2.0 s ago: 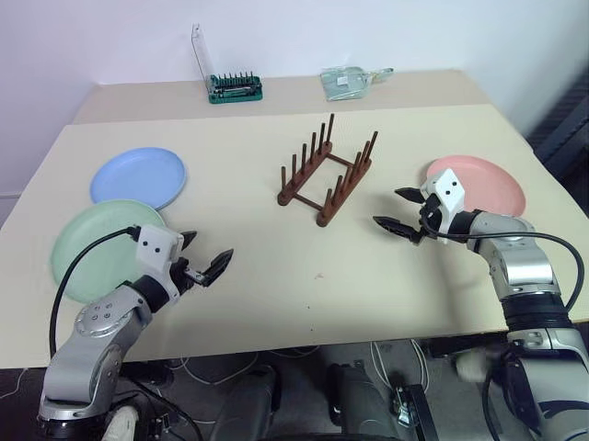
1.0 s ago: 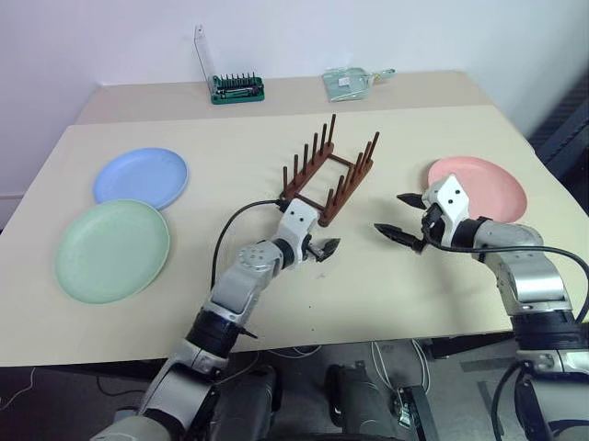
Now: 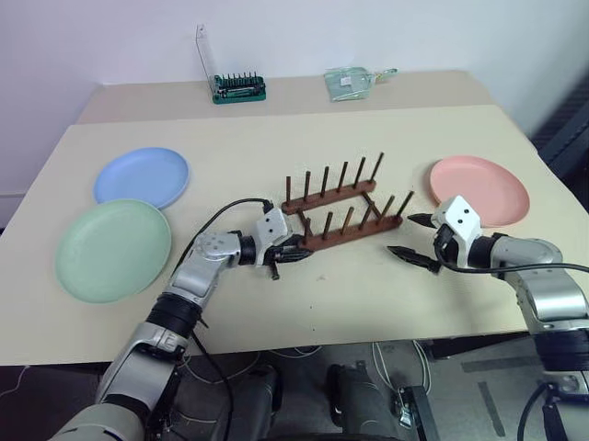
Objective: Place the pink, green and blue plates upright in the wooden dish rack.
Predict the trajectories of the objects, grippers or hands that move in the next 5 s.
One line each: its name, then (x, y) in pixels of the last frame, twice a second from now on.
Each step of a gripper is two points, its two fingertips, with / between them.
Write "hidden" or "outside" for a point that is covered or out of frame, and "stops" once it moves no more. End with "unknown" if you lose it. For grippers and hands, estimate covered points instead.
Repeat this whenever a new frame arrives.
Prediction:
wooden dish rack: (342, 208) (349, 210) (353, 210) (352, 200) (349, 191) (346, 183) (346, 183) (349, 182) (347, 182) (347, 182) (339, 181)
pink plate: (480, 190) (477, 190) (473, 190) (471, 189) (471, 189) (471, 189) (478, 175) (425, 57) (400, 112) (403, 142) (394, 142)
green plate: (114, 250) (113, 251) (111, 253) (109, 255) (109, 255) (109, 255) (109, 255) (112, 253) (109, 254) (109, 254) (98, 261)
blue plate: (143, 179) (141, 180) (139, 182) (138, 183) (138, 183) (138, 183) (138, 183) (140, 181) (137, 181) (137, 181) (126, 185)
left gripper: (306, 239)/(314, 252) (312, 239)/(317, 252) (319, 240)/(323, 251) (321, 234)/(325, 242) (324, 234)/(328, 241) (327, 237)/(330, 243) (327, 240)/(330, 244) (321, 241)/(324, 245) (321, 242)/(324, 246) (321, 241)/(325, 245) (120, 165)/(125, 169)
right gripper: (407, 217)/(387, 247) (404, 226)/(388, 250) (398, 231)/(387, 246) (391, 225)/(384, 233) (423, 211)/(413, 225) (445, 209)/(433, 224) (447, 197)/(443, 202) (435, 48)/(431, 50) (407, 102)/(402, 105) (451, 65)/(421, 70) (288, 138)/(276, 190)

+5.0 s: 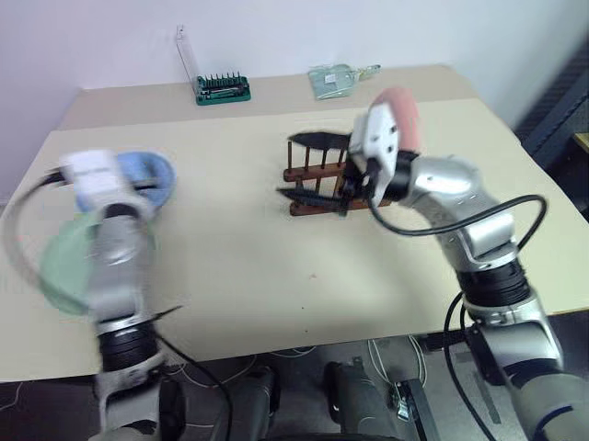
green plate: (98, 261) (135, 222) (176, 176) (232, 146) (258, 142) (293, 81) (330, 65) (340, 105) (351, 145) stops
blue plate: (126, 185) (131, 184) (133, 183) (128, 182) (128, 182) (128, 182) (133, 179) (130, 181) (126, 183) (129, 181) (141, 175)
left gripper: (120, 165)/(125, 169) (75, 187)/(85, 186) (114, 165)/(121, 167) (169, 142)/(174, 145) (195, 132)/(199, 138) (96, 119)/(136, 112) (171, 166)/(210, 175) (212, 180)/(248, 195) (252, 193)/(286, 214) (97, 196)/(111, 184) (105, 197)/(110, 191)
right gripper: (288, 138)/(276, 190) (280, 160)/(271, 209) (277, 174)/(271, 226) (273, 174)/(270, 220) (270, 184)/(275, 200) (295, 126)/(293, 132) (331, 58)/(318, 66) (343, 59)/(320, 79) (356, 60)/(321, 91) (304, 71)/(277, 121) (286, 122)/(268, 171)

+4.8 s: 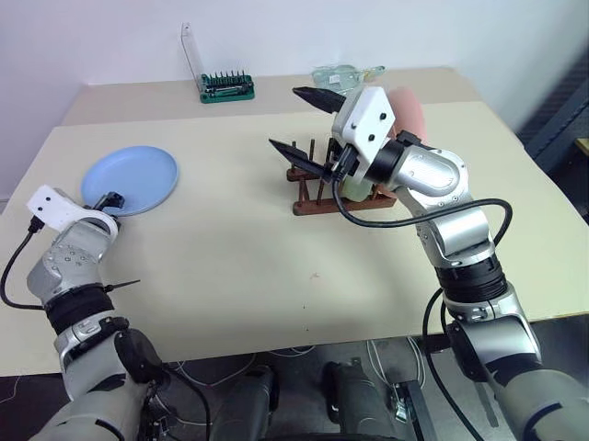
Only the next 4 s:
blue plate: (129, 181) (158, 167) (233, 118) (251, 108) (252, 89) (282, 88) (304, 117) (309, 140) (314, 150)
left gripper: (97, 204)/(103, 197) (117, 186)/(121, 184) (181, 130)/(185, 132) (194, 116)/(199, 119) (39, 61)/(47, 55) (128, 137)/(147, 141) (231, 203)/(256, 216) (231, 205)/(257, 218) (224, 209)/(249, 221)
right gripper: (293, 89)/(269, 140) (277, 171)/(268, 217) (264, 153)/(262, 203) (262, 163)/(267, 180) (258, 148)/(262, 157) (282, 112)/(281, 117) (305, 101)/(297, 107) (335, 72)/(309, 98) (400, 72)/(369, 104)

